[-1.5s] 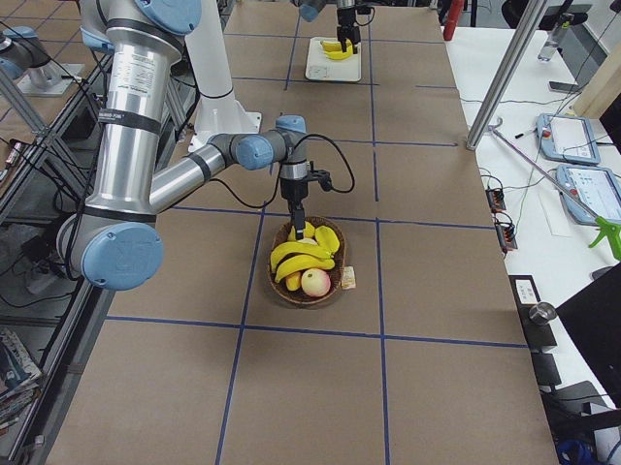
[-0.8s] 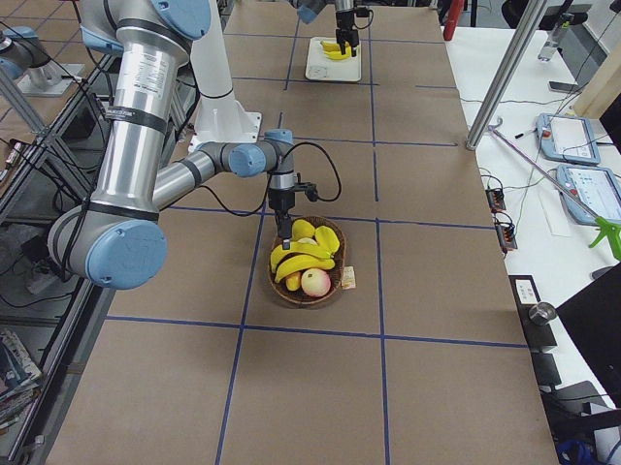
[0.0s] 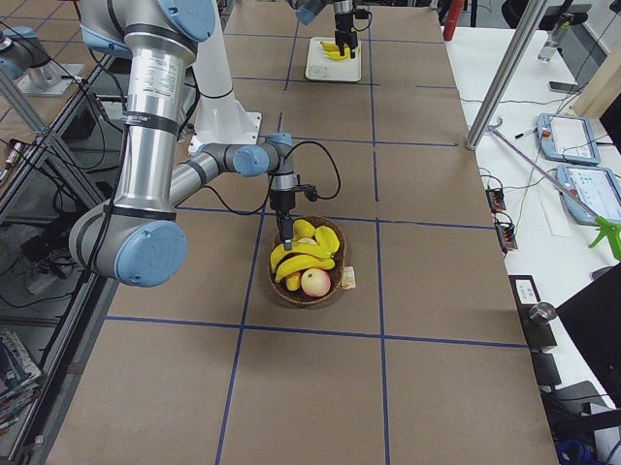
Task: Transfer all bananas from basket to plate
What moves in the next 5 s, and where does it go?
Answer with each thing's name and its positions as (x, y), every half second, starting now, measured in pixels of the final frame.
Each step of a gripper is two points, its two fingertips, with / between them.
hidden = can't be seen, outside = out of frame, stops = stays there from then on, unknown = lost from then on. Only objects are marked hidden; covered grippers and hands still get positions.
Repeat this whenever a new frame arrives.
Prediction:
yellow banana: (299, 251) (299, 252) (299, 253) (299, 253) (303, 241) (313, 205) (323, 169) (329, 146) (331, 135) (334, 123) (332, 113)
robot's left gripper: (342, 57)/(352, 60) (342, 58)/(352, 60) (342, 58)/(352, 61) (342, 58)/(352, 60) (342, 58)/(352, 60) (342, 58)/(352, 61) (340, 61)/(349, 63) (336, 63)/(342, 68) (338, 67)/(342, 73) (341, 69)/(345, 72) (348, 76)/(351, 77)
robot's right gripper: (283, 242)/(288, 251) (285, 247)/(289, 255) (285, 250)/(288, 256) (284, 255)/(286, 259) (289, 247)/(291, 250) (301, 208)/(304, 211) (310, 171)/(312, 176) (316, 145)/(318, 151) (324, 134)/(326, 142) (319, 124)/(321, 133) (315, 111)/(317, 120)

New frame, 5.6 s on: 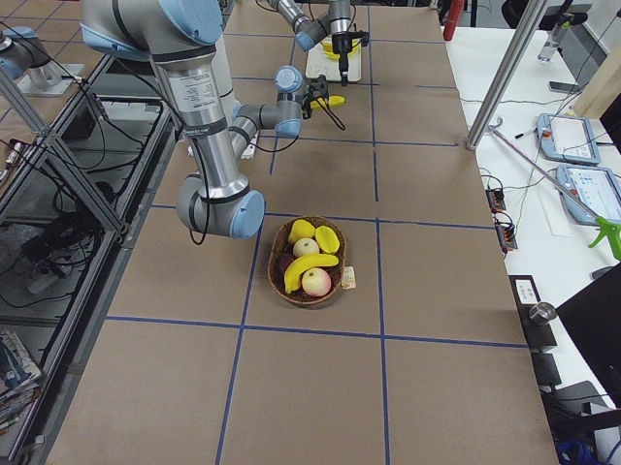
yellow banana: (326, 102) (326, 101) (325, 101) (325, 101) (326, 100) (327, 97) (329, 89) (331, 81) (333, 73) (337, 61) (341, 51)
robot's left gripper: (344, 87)/(345, 85) (333, 98)/(334, 95) (329, 105)/(330, 102) (329, 108)/(330, 107) (329, 108)/(330, 106) (330, 106)/(330, 105) (336, 105)/(337, 104) (344, 97)/(345, 98) (339, 76)/(340, 79) (343, 61)/(348, 63) (352, 45)/(357, 47)
robot's right gripper: (309, 103)/(310, 112) (308, 102)/(310, 111) (308, 101)/(310, 110) (308, 101)/(309, 110) (308, 100)/(309, 109) (308, 92)/(310, 111) (309, 96)/(311, 118) (307, 101)/(308, 123) (307, 107)/(306, 128) (315, 121)/(316, 140) (319, 134)/(321, 154)

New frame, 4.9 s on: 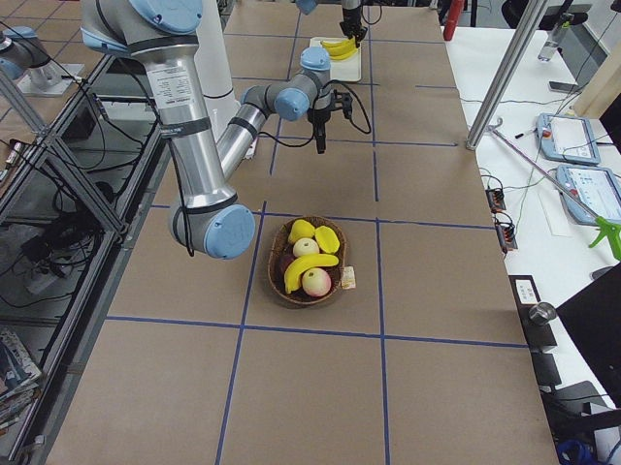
robot's left gripper: (351, 46)/(356, 49) (354, 48)/(360, 50) (353, 52)/(358, 54) (350, 47)/(361, 50) (351, 33)/(364, 37) (346, 36)/(355, 41) (334, 47)/(341, 54) (331, 51)/(337, 58) stops
robot's right gripper: (319, 133)/(321, 152) (318, 135)/(321, 155) (318, 135)/(321, 155) (318, 136)/(321, 155) (318, 142)/(321, 162) (316, 164)/(323, 183) (307, 196)/(319, 215) (300, 230)/(314, 249) (290, 249)/(306, 266) (285, 262)/(301, 276) (285, 269)/(300, 281)

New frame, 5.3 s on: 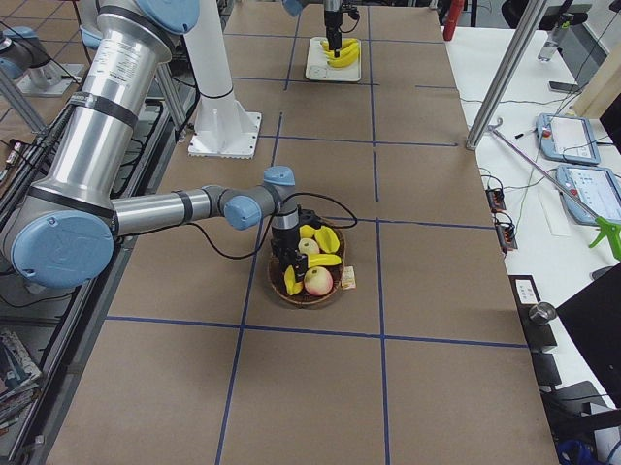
yellow banana: (308, 266) (309, 266) (310, 264) (313, 255) (318, 231) (324, 208) (340, 169) (344, 137) (338, 110) (334, 101) (330, 95)
robot's left gripper: (331, 51)/(336, 58) (331, 51)/(336, 58) (331, 51)/(336, 58) (331, 51)/(336, 58) (331, 51)/(336, 58) (333, 51)/(339, 57) (335, 52)/(341, 56) (339, 59)/(344, 61) (343, 63)/(347, 64) (349, 71)/(354, 71) (346, 85)/(353, 83)
robot's right gripper: (285, 271)/(299, 282) (287, 272)/(300, 281) (291, 273)/(299, 279) (293, 264)/(301, 270) (294, 241)/(302, 249) (304, 212)/(311, 221) (319, 172)/(324, 182) (324, 136)/(327, 146) (318, 109)/(320, 119) (314, 97)/(316, 107) (311, 91)/(313, 102)

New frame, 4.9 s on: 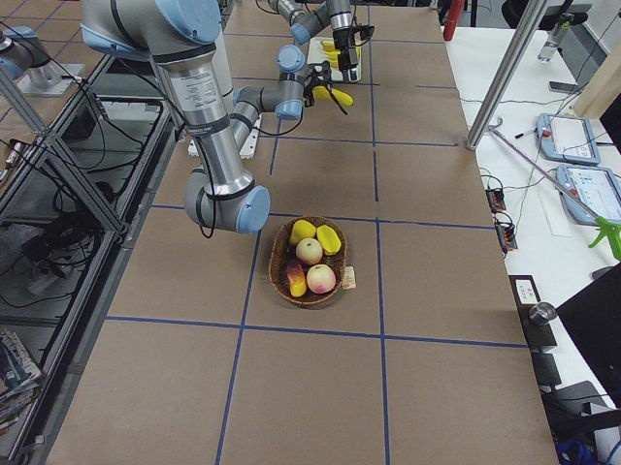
yellow banana: (330, 95) (329, 94) (329, 93) (329, 93) (329, 93) (329, 92) (330, 93) (333, 90) (338, 86) (341, 77) (342, 61)
robot's left gripper: (347, 83)/(354, 81) (340, 93)/(348, 90) (336, 99)/(342, 97) (335, 100)/(341, 99) (336, 102)/(340, 100) (336, 100)/(340, 99) (337, 99)/(340, 99) (342, 97)/(345, 96) (348, 88)/(352, 89) (345, 69)/(349, 74) (345, 51)/(351, 56)
robot's right gripper: (311, 92)/(313, 102) (310, 89)/(311, 100) (310, 89)/(311, 99) (309, 88)/(311, 99) (309, 88)/(311, 99) (309, 84)/(311, 100) (310, 80)/(312, 103) (311, 84)/(313, 107) (312, 92)/(313, 114) (318, 108)/(318, 128) (324, 122)/(326, 141)

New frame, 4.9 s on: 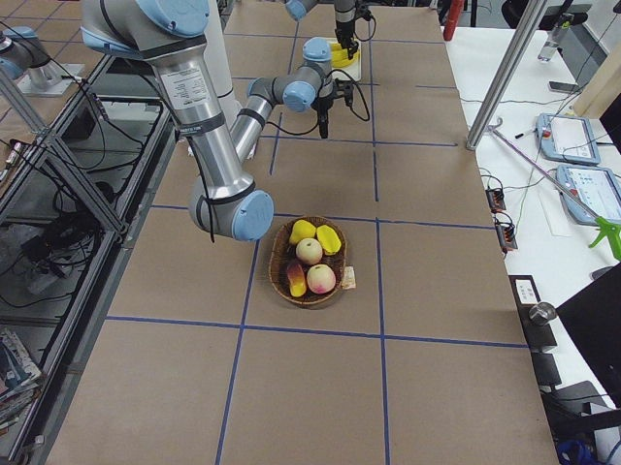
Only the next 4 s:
yellow banana: (342, 61) (345, 61) (348, 61) (352, 62) (357, 63) stops
robot's left gripper: (345, 54)/(350, 59) (347, 47)/(354, 50) (352, 57)/(359, 59) (355, 55)/(361, 58) (353, 48)/(363, 52) (350, 34)/(361, 42) (352, 17)/(357, 27) outside/(351, 6) outside
robot's right gripper: (324, 119)/(325, 138) (327, 129)/(330, 148) (326, 130)/(329, 150) (326, 130)/(329, 149) (326, 130)/(329, 150) (328, 133)/(331, 152) (336, 148)/(343, 167) (337, 182)/(349, 204) (326, 231)/(341, 257)

